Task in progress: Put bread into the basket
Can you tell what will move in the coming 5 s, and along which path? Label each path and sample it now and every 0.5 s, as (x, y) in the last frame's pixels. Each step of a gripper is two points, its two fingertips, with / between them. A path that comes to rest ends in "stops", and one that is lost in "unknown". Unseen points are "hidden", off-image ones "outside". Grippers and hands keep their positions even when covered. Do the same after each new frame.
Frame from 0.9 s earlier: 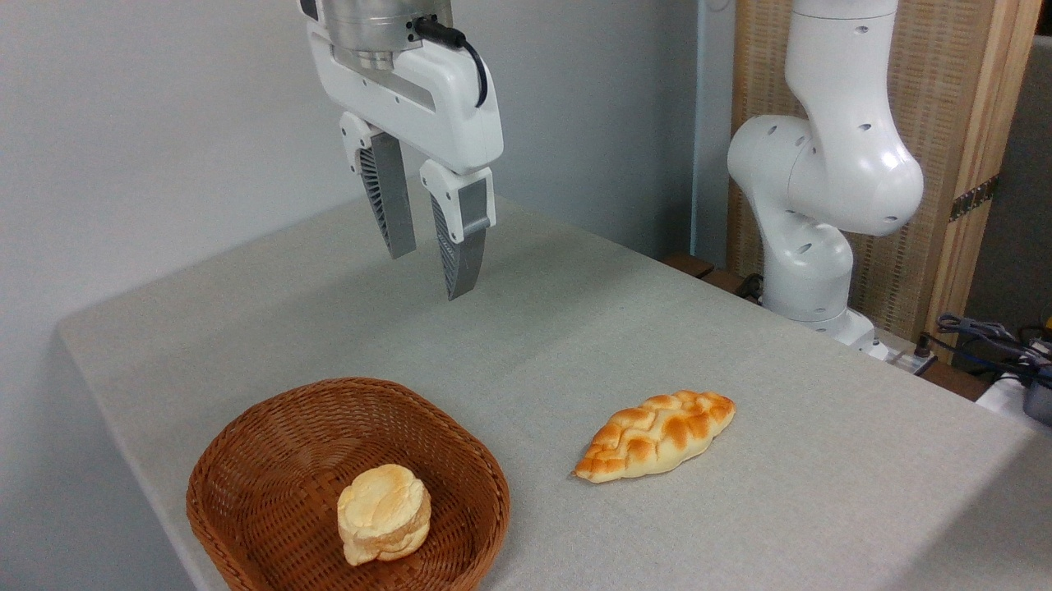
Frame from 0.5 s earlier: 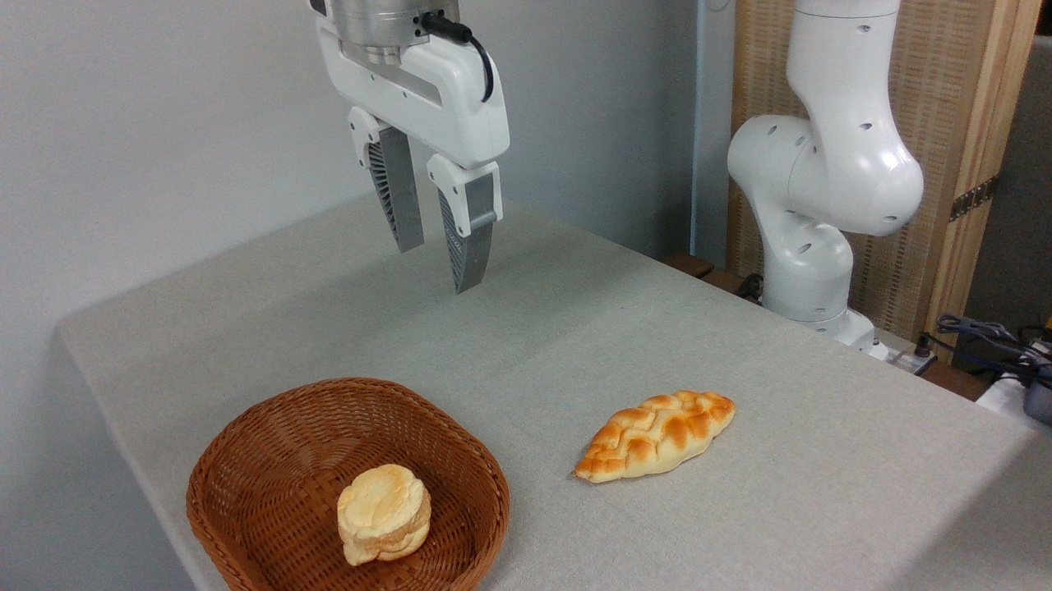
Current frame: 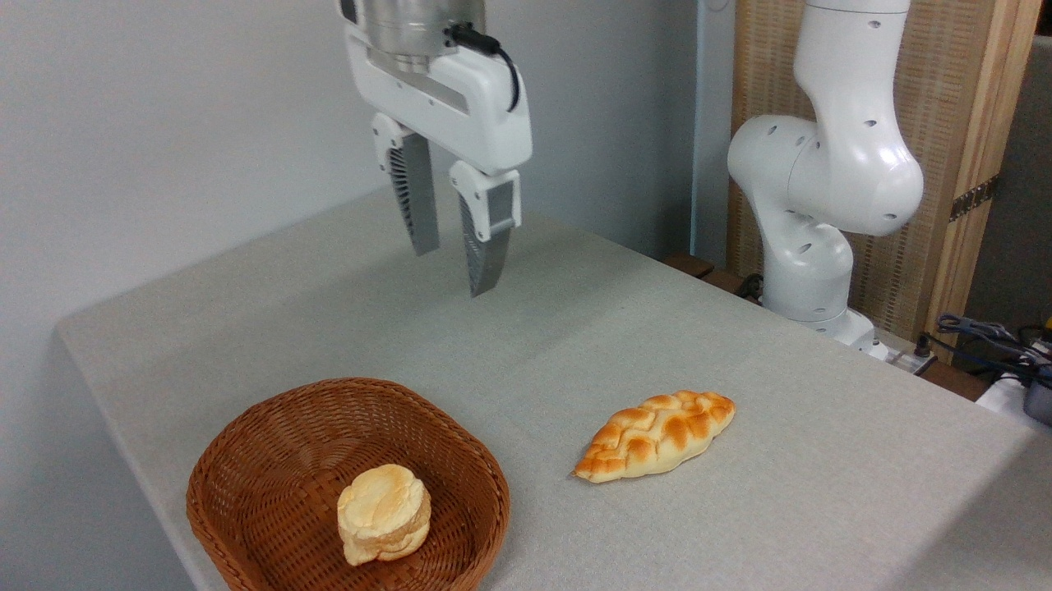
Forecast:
braided golden bread: (656, 437) (656, 437) (656, 437) (656, 437) (655, 438) (635, 424) (542, 386) (450, 401) (403, 452) (398, 502) (398, 502)
white gripper with gray fingers: (427, 251)/(482, 292) (537, 305)/(590, 345) (613, 371)/(676, 411) (620, 406)/(676, 449) (630, 420)/(676, 456) (617, 411)/(653, 438) (525, 375)/(557, 397) (434, 387)/(469, 410) (381, 418)/(437, 455) (376, 406)/(440, 443) (397, 315)/(464, 351)

